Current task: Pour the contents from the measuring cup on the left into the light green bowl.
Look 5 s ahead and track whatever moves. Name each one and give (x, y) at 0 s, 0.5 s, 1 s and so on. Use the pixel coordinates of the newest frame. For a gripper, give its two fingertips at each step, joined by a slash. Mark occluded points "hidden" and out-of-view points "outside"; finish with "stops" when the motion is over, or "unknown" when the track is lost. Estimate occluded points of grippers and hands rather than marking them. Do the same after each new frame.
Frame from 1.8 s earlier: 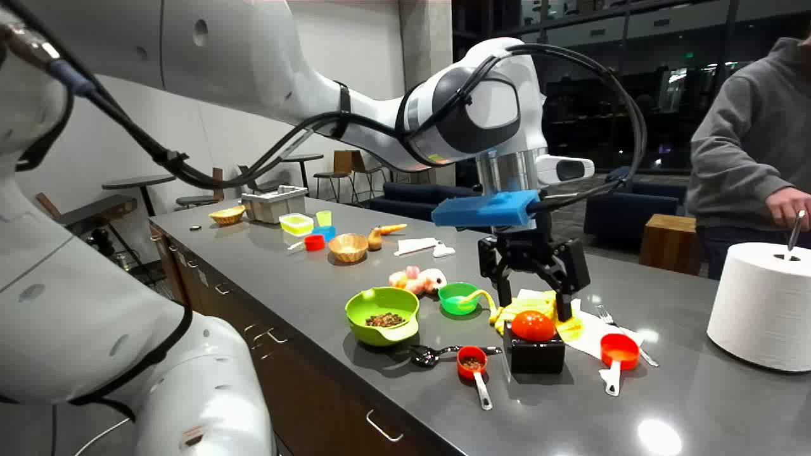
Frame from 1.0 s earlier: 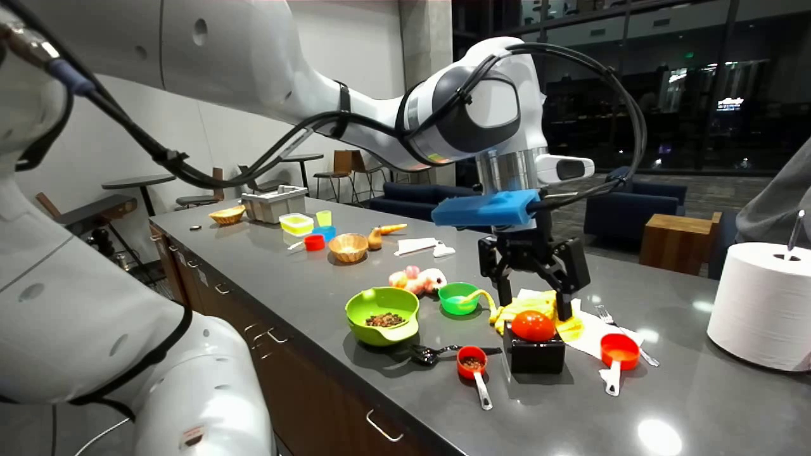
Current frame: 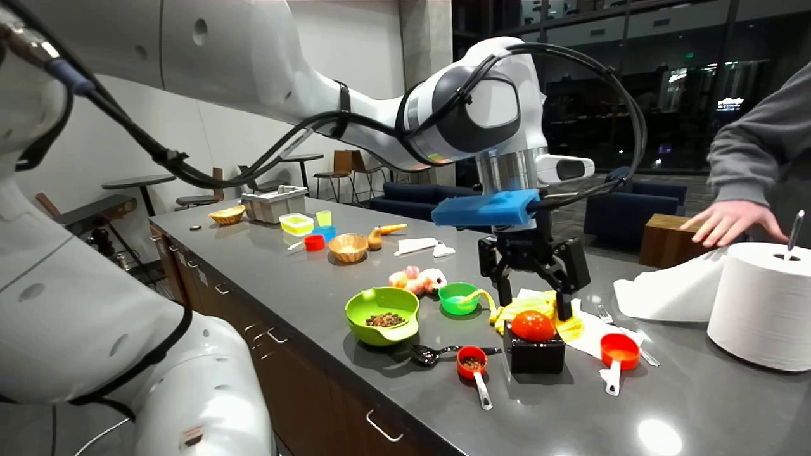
white paper towel sheet: (672, 290) (693, 271) (727, 279) hidden hidden hidden hidden hidden hidden hidden hidden
gripper: (566, 319)/(510, 307) (566, 319)/(510, 307) (560, 320)/(503, 309) (536, 324)/(476, 314) (528, 329)/(468, 319) (510, 335)/(454, 327) (484, 352)/(435, 345) (472, 358)/(429, 352) (475, 363)/(434, 358) (501, 369)/(458, 371) (504, 371)/(460, 374)

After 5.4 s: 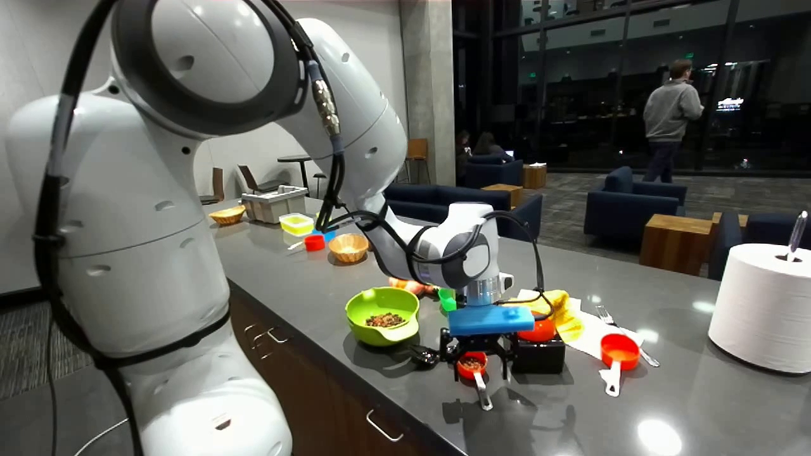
small red measuring cup with white handle: (474, 371) (474, 371) (474, 371) (474, 370) (473, 367) (470, 356) (460, 338) (443, 320) (433, 311) (424, 302) (414, 298)
gripper: (503, 377)/(459, 379) (501, 390)/(458, 392) (495, 394)/(470, 396) (487, 392)/(478, 393) (486, 391)/(478, 392) (484, 381)/(476, 382) (480, 354)/(473, 357) (461, 327)/(454, 331) (441, 303)/(435, 307) (438, 291)/(431, 295) (425, 290)/(419, 293)

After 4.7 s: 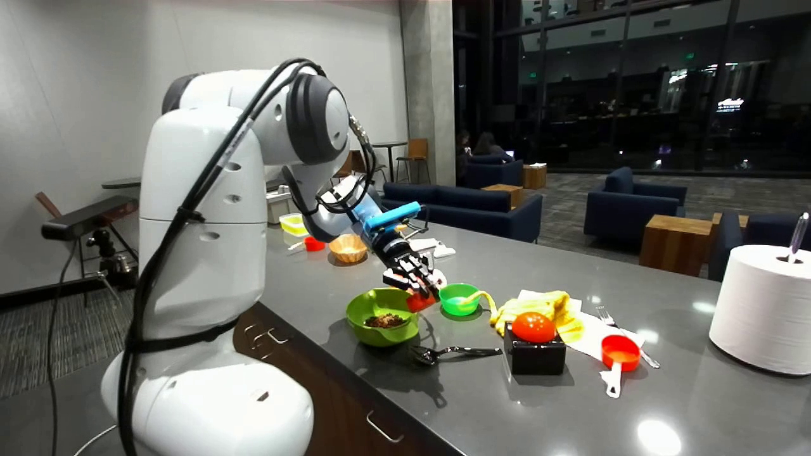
small red measuring cup with white handle: (421, 299) (410, 298) (400, 296) (391, 295) (389, 297) (387, 297) (385, 293) stops
gripper: (435, 292)/(429, 295) (418, 284)/(412, 286) (403, 270)/(396, 272) (398, 284)/(392, 285) (394, 281)/(387, 283) (392, 278)/(385, 279) (390, 275)/(383, 276) (388, 274)/(381, 275) (390, 271)/(383, 272) stops

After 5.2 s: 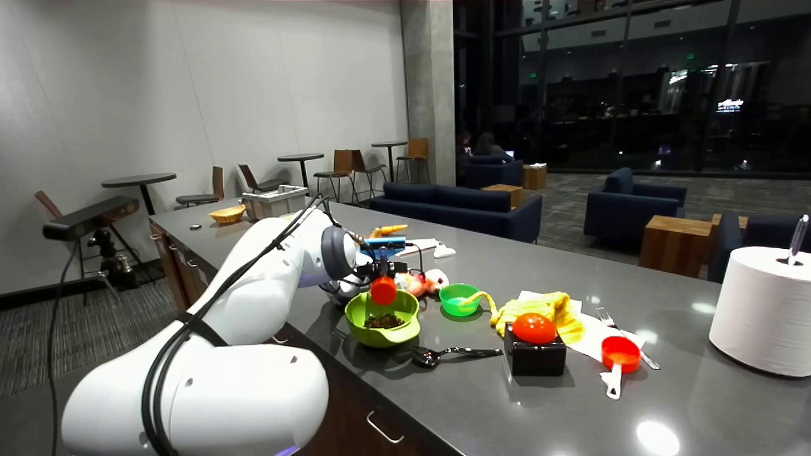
small red measuring cup with white handle: (383, 288) (383, 285) (383, 284) (386, 280) (394, 274) (402, 268) (429, 259) (469, 259) (482, 275) (495, 290) (500, 296)
gripper: (387, 265)/(380, 266) (387, 263)/(380, 263) (387, 263)/(380, 263) (391, 260)/(384, 260) (397, 260)/(390, 259) (408, 260)/(401, 258) (437, 262)/(430, 261) (480, 263)/(474, 264) (504, 267)/(498, 269) (511, 293)/(505, 294) (510, 308)/(504, 309)

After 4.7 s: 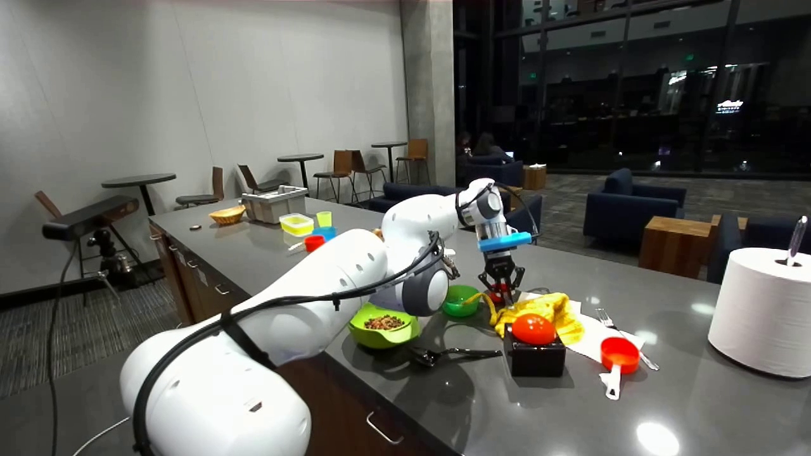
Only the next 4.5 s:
gripper: (510, 301)/(505, 302) (511, 307)/(503, 309) (522, 305)/(499, 309) (524, 300)/(494, 305) (524, 296)/(494, 302) (528, 285)/(498, 291) (526, 272)/(495, 272) (530, 259)/(498, 258) (524, 251)/(492, 249) (517, 236)/(488, 232)

